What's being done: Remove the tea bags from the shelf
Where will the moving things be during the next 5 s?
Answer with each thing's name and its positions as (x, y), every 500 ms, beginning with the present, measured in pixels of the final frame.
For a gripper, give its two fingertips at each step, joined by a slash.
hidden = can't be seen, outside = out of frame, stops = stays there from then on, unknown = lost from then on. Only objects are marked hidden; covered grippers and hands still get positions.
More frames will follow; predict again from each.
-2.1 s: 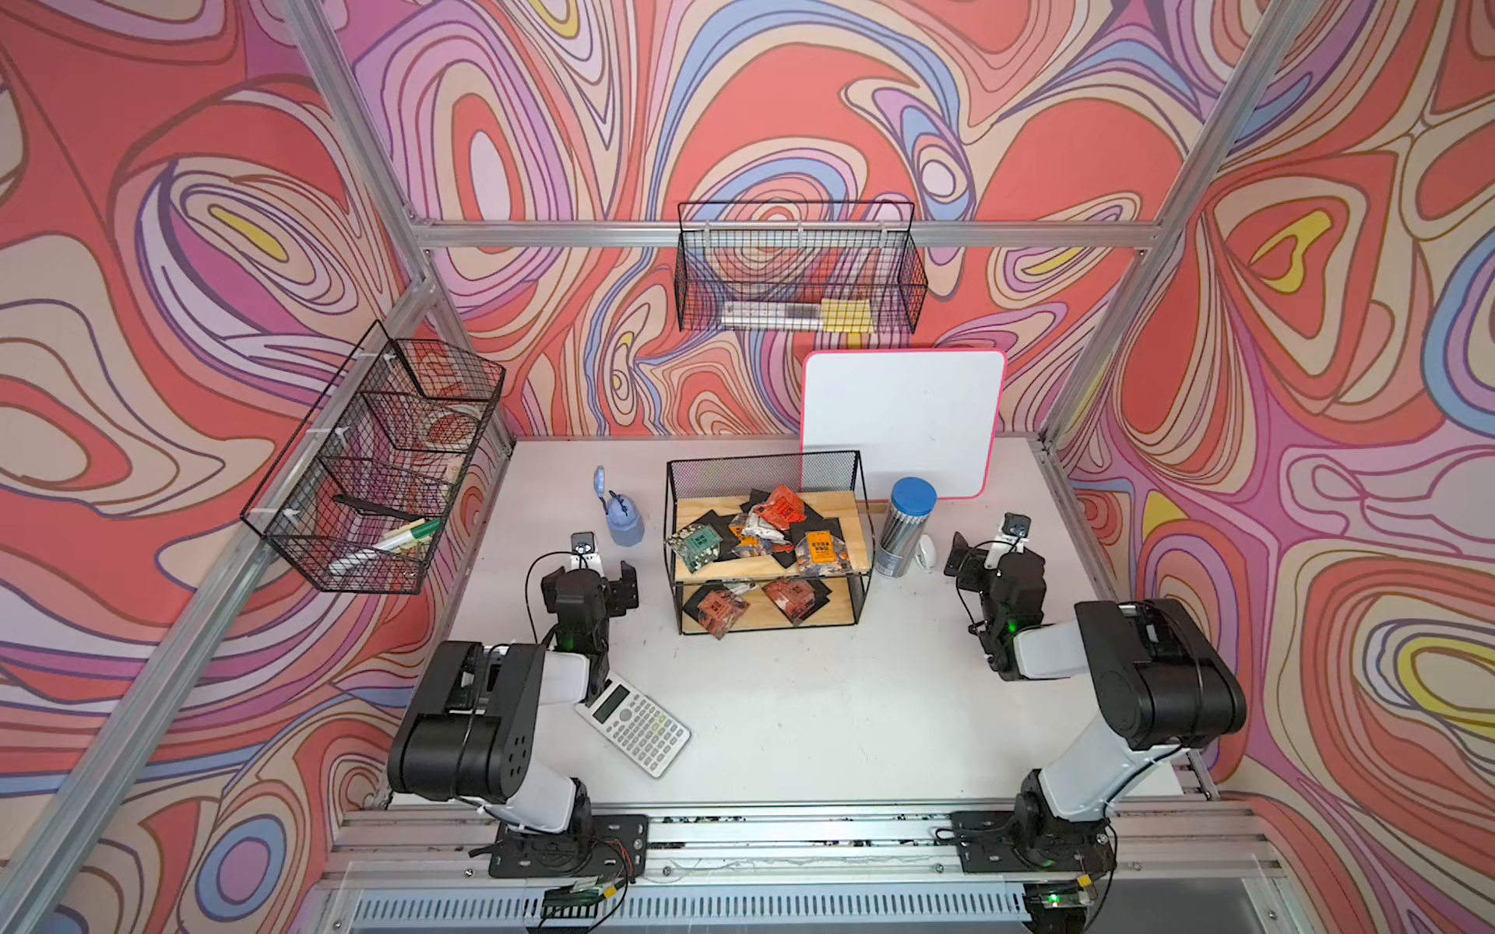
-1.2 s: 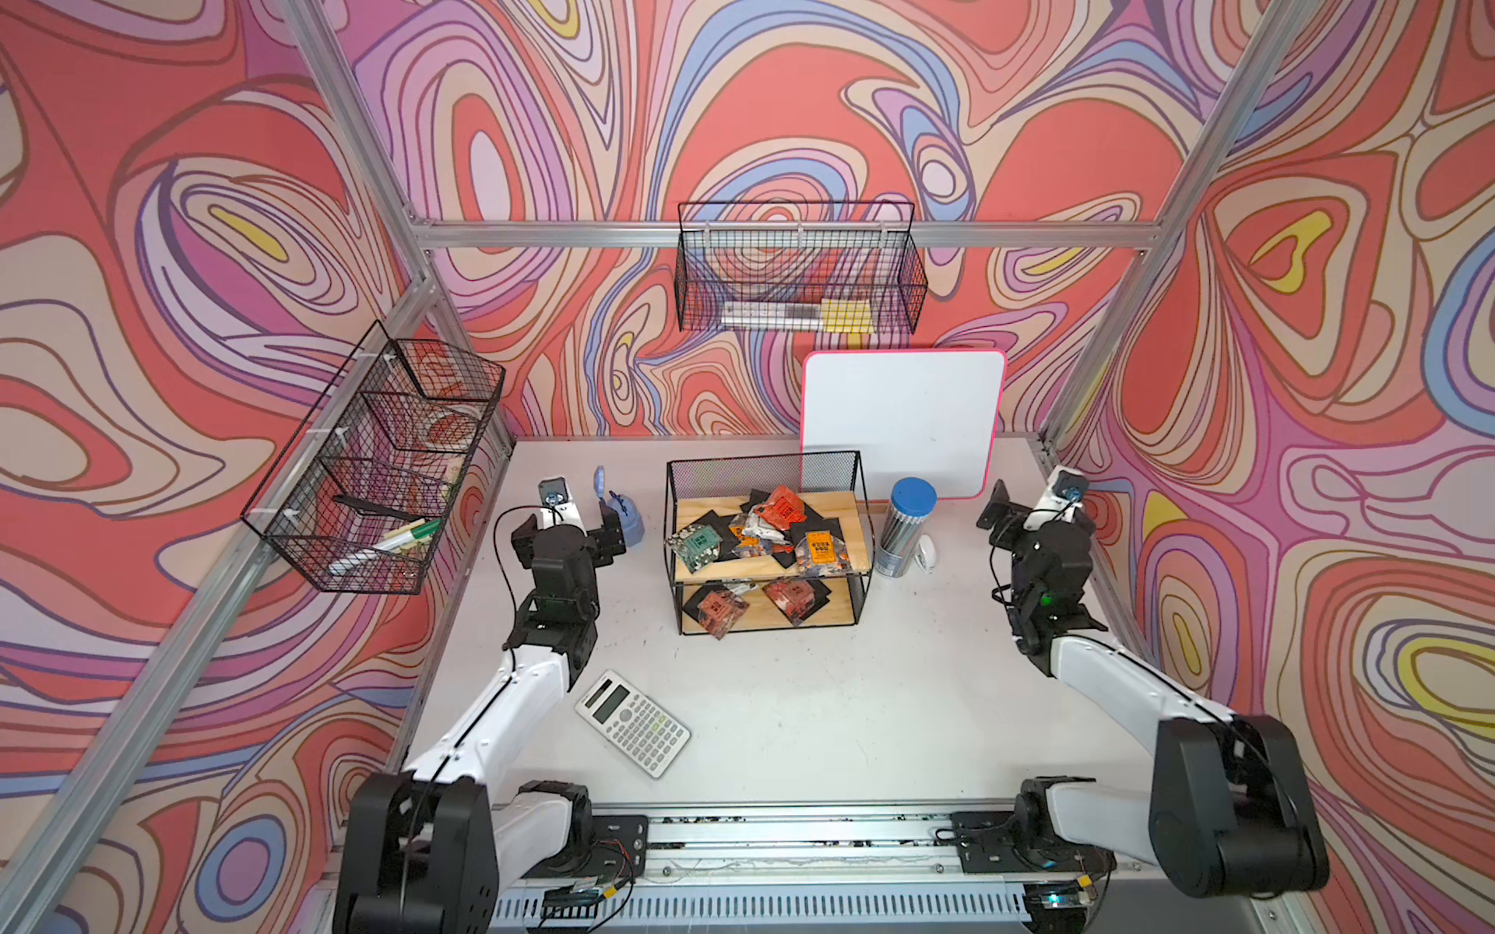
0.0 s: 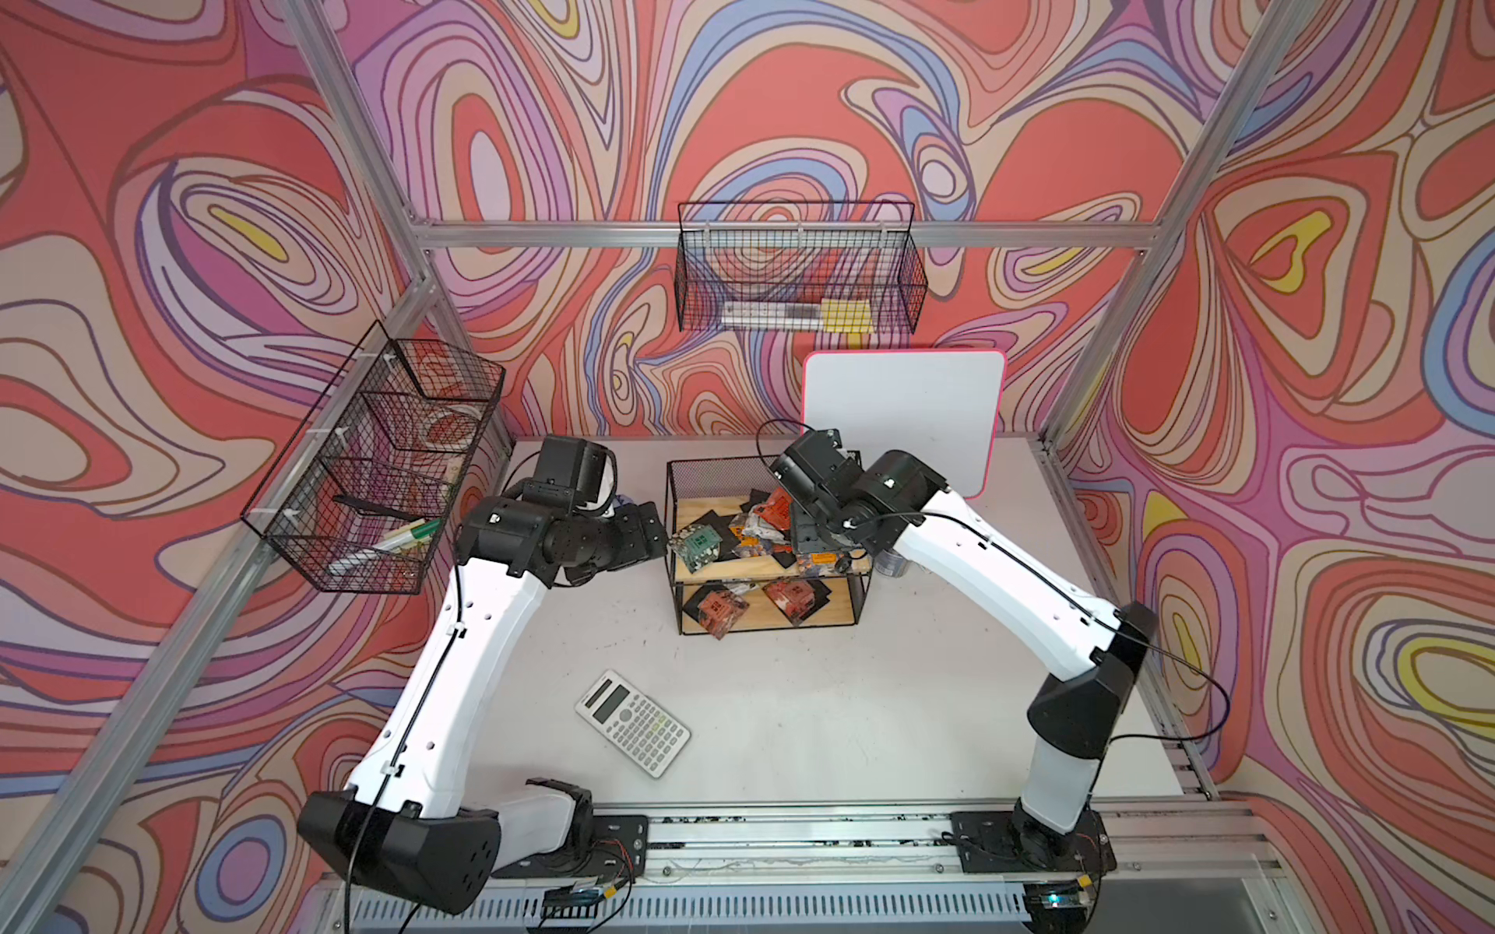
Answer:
black tea bag with orange label: (820, 551) (820, 551) (820, 551) (820, 551) (820, 551) (820, 551) (820, 551) (822, 549) (827, 544) (829, 535) (864, 593)
right gripper: (797, 549)/(785, 500) (797, 563)/(791, 516) (813, 574)/(813, 528) (839, 616)/(846, 567) (834, 614)/(840, 572) (826, 602)/(832, 571) (817, 584)/(824, 564) (817, 574)/(824, 562) (820, 567)/(827, 560) (829, 549)/(836, 544) (874, 609)/(881, 602)

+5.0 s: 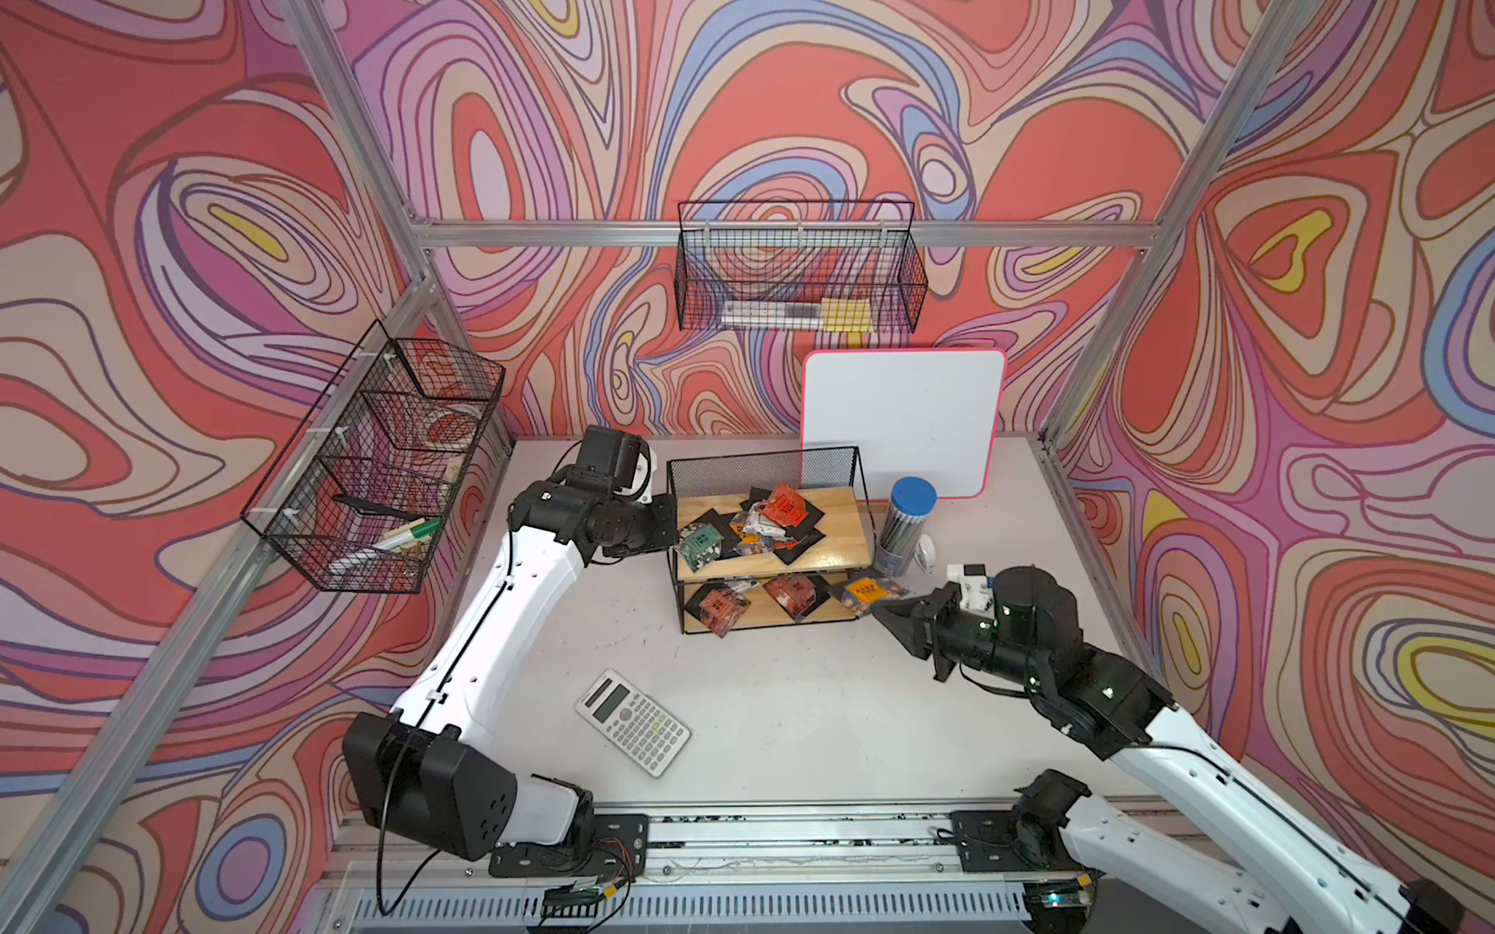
black tea bag with orange label: (864, 593) (899, 651) (913, 656) stops
black tea bag with red label: (785, 507) (785, 507) (785, 507) (785, 507) (785, 507) (785, 507) (785, 507) (785, 507) hidden hidden (916, 476)
right gripper: (874, 609)/(881, 602) (906, 665)/(913, 656) (920, 677)/(932, 654) (944, 640)/(925, 600) (815, 479)/(832, 441) (764, 507)/(769, 469) (757, 509)/(764, 474) (762, 514)/(764, 490) (772, 509)/(774, 496) (784, 504)/(786, 492) (852, 497)/(856, 486)

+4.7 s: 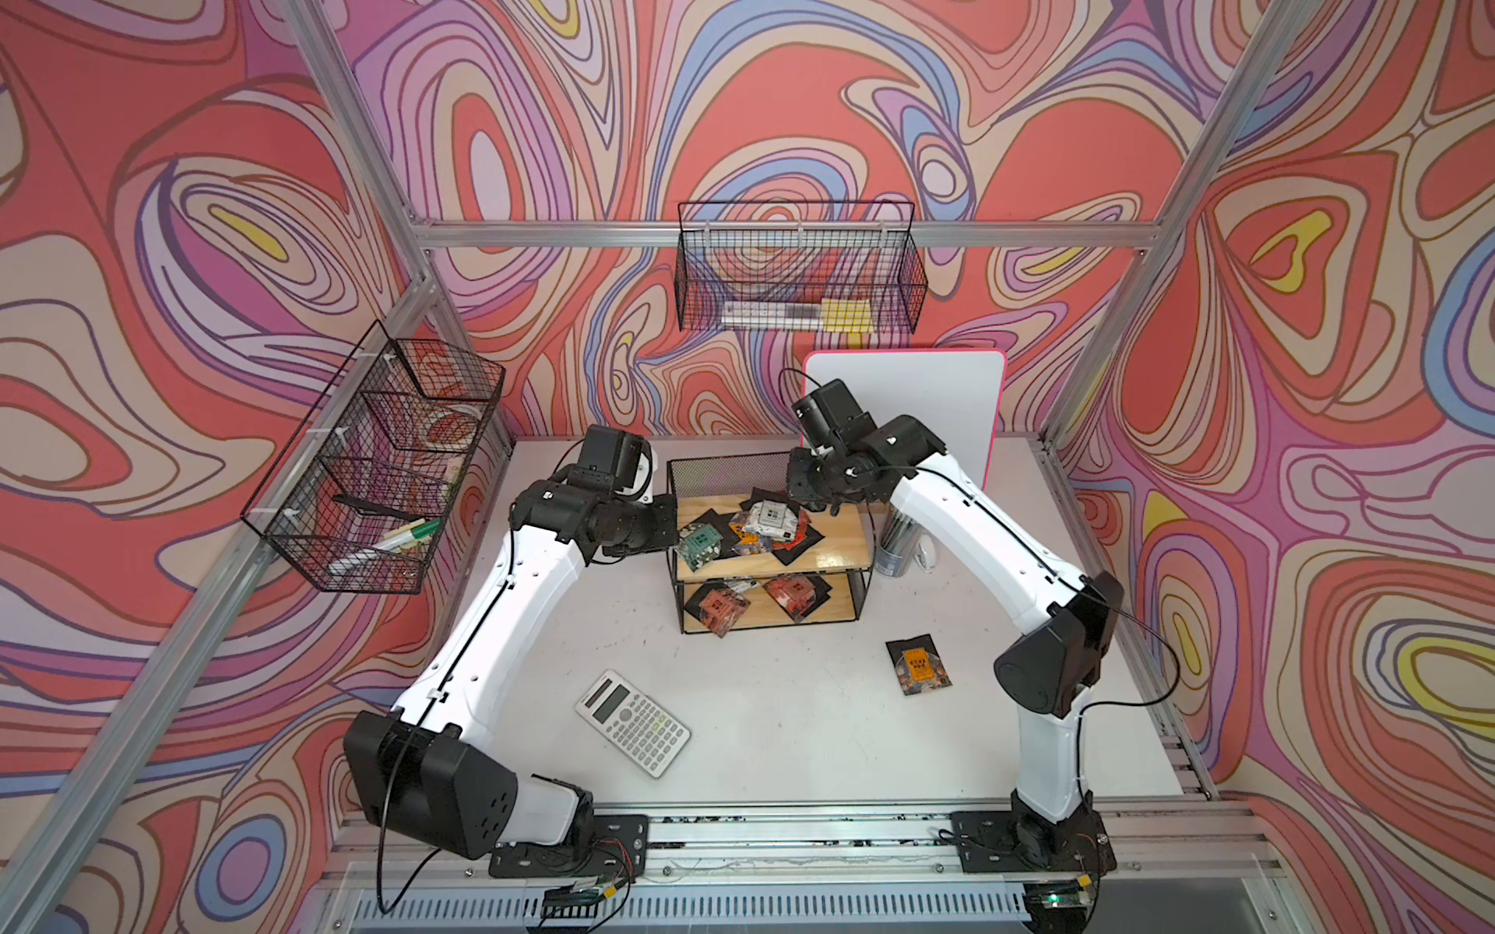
black tea bag with red label: hidden (916, 476) (941, 626) (911, 637) stops
right gripper: (792, 497)/(794, 486) (892, 497)/(897, 486) (930, 628)/(927, 619) (923, 640)/(916, 626) (953, 570)/(927, 539) (824, 495)/(822, 450) (757, 521)/(752, 481) (746, 525)/(739, 490) (750, 530)/(745, 510) stops

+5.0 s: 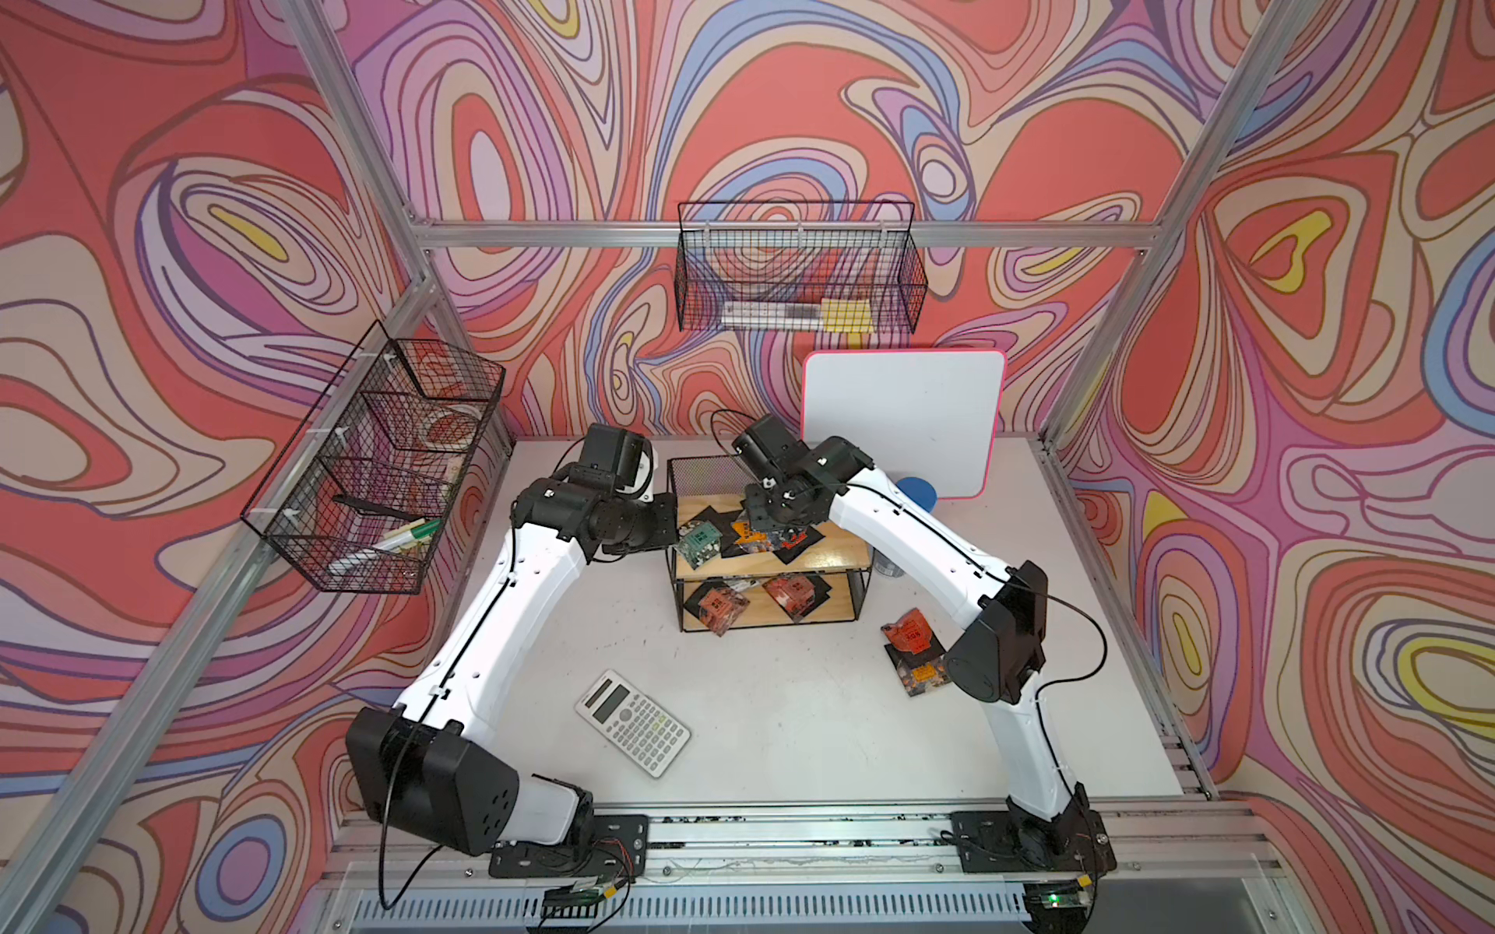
black tea bag with white label: (776, 514) hidden hidden hidden (918, 649) stops
right gripper: (755, 523)/(752, 511) (791, 508)/(790, 497) (862, 508)/(862, 496) (916, 609)/(913, 597) (891, 632)/(886, 615) (825, 601)/(817, 576) (759, 570)/(749, 537) (713, 554)/(700, 519) (699, 563)/(683, 532) (698, 567)/(682, 543) (702, 561)/(692, 546)

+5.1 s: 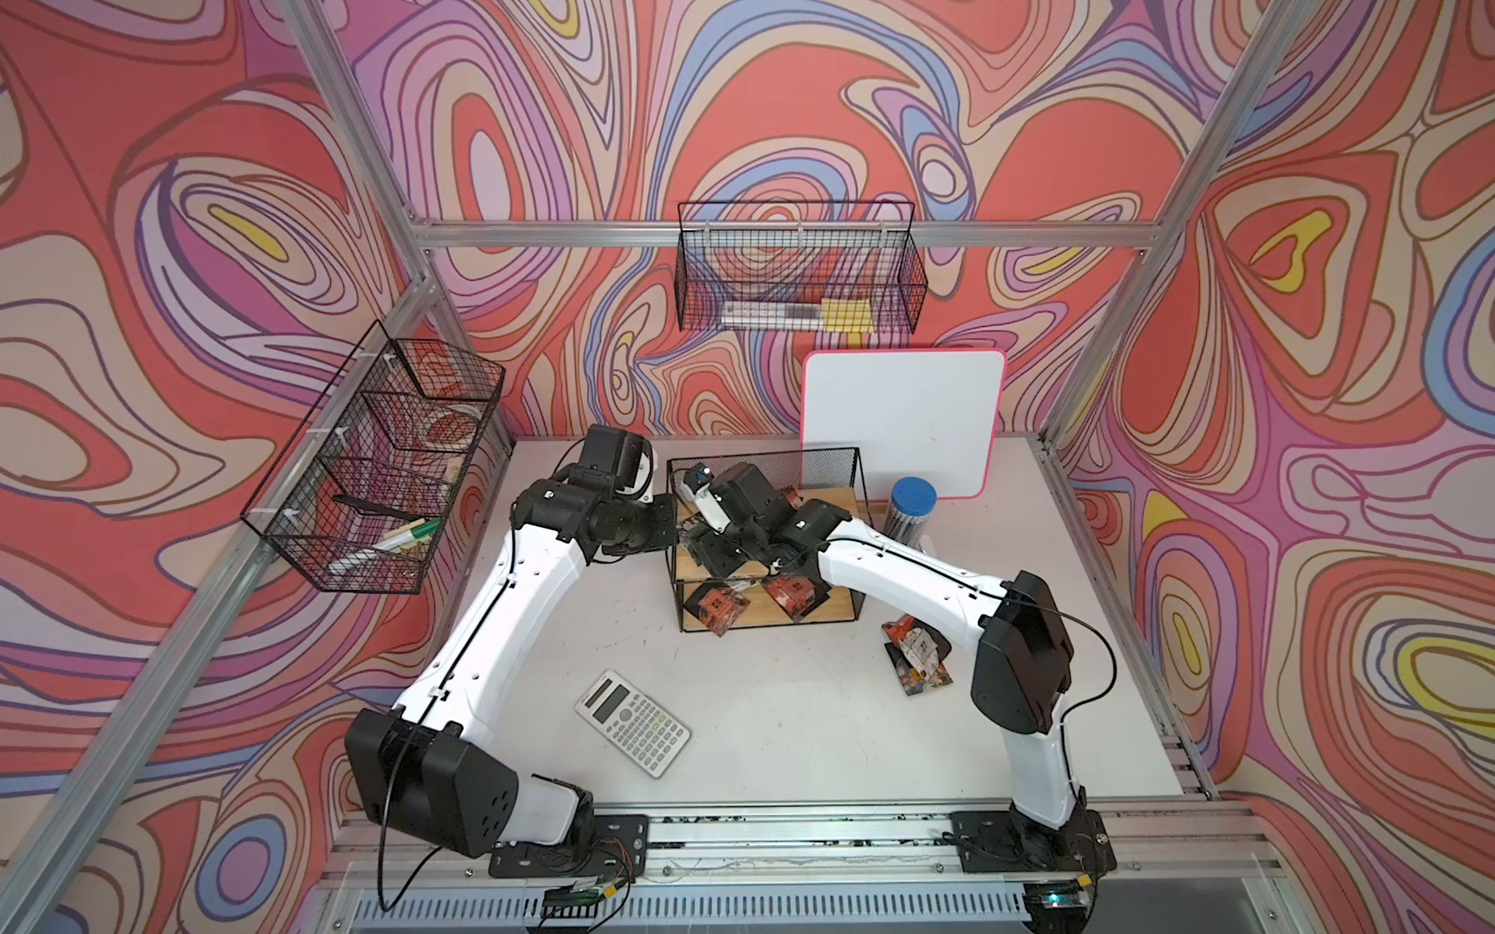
black tea bag with green label: (708, 539) (710, 537) (712, 534) (713, 529) (719, 518) (755, 525) stops
right gripper: (703, 560)/(694, 546) (705, 558)/(698, 546) (709, 557)/(702, 545) (710, 553)/(703, 541) (715, 540)/(709, 529) (804, 521)/(799, 486) (777, 524)/(767, 487) (737, 538)/(726, 501) (733, 542)/(722, 509) (738, 539)/(729, 516) (741, 534)/(734, 520)

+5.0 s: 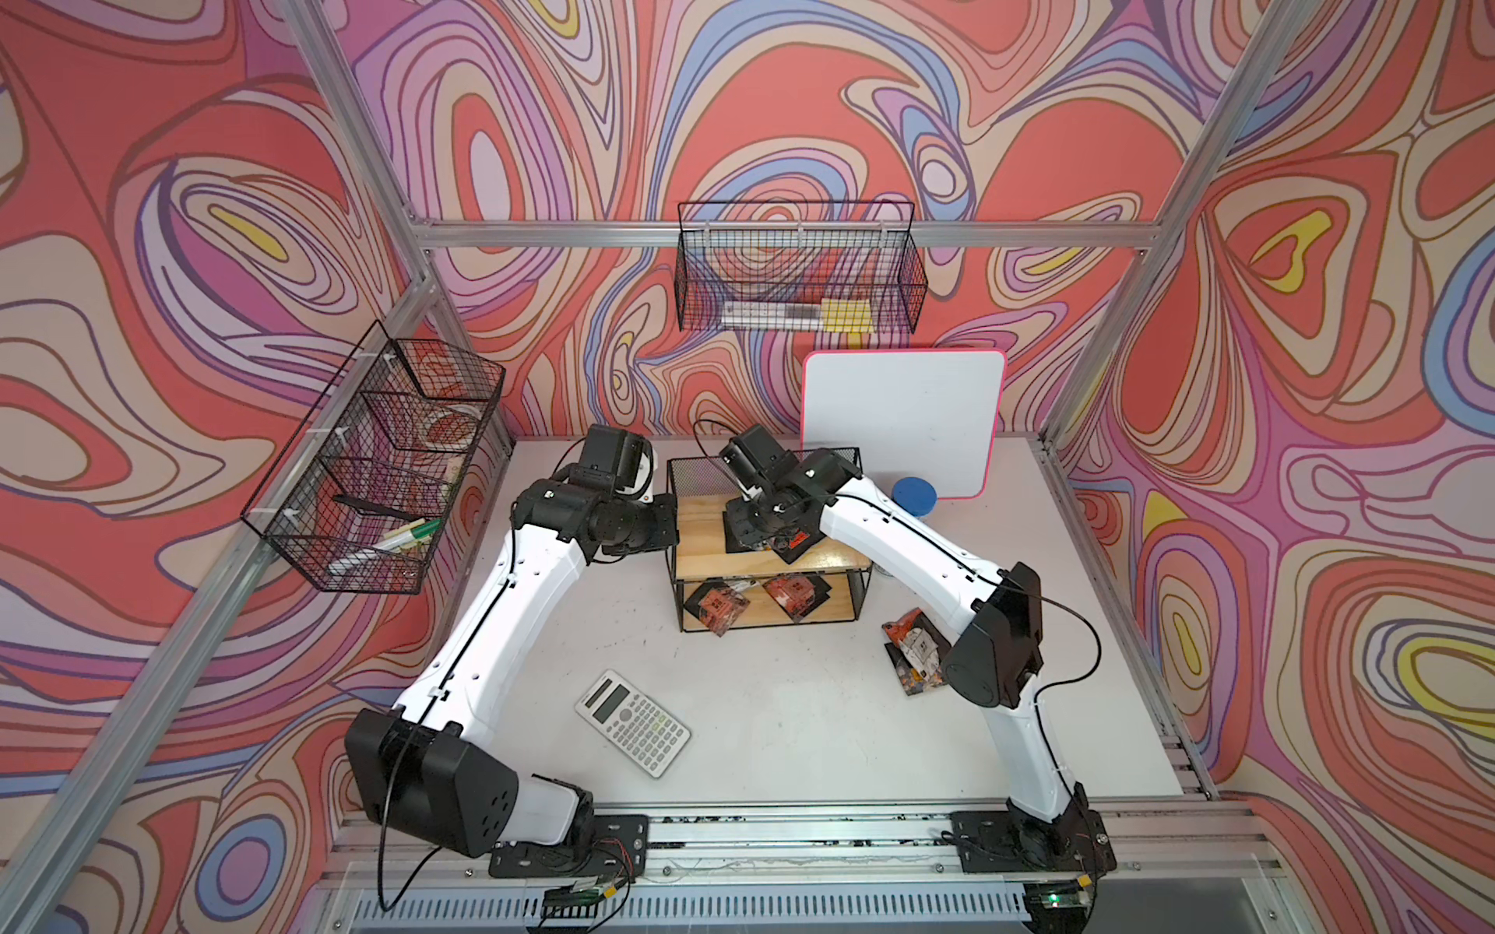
black tea bag with green label: (755, 525) (762, 518) hidden hidden (939, 670) (926, 670) (940, 677) stops
right gripper: (740, 535)/(733, 521) (745, 528)/(740, 516) (782, 487)/(779, 475) (927, 518)/(925, 507) (936, 654)/(929, 642) (932, 661)/(923, 647) (936, 656)/(910, 616) (866, 537)/(866, 491) (780, 515)/(778, 471) (739, 537)/(727, 497) (735, 542)/(724, 506)

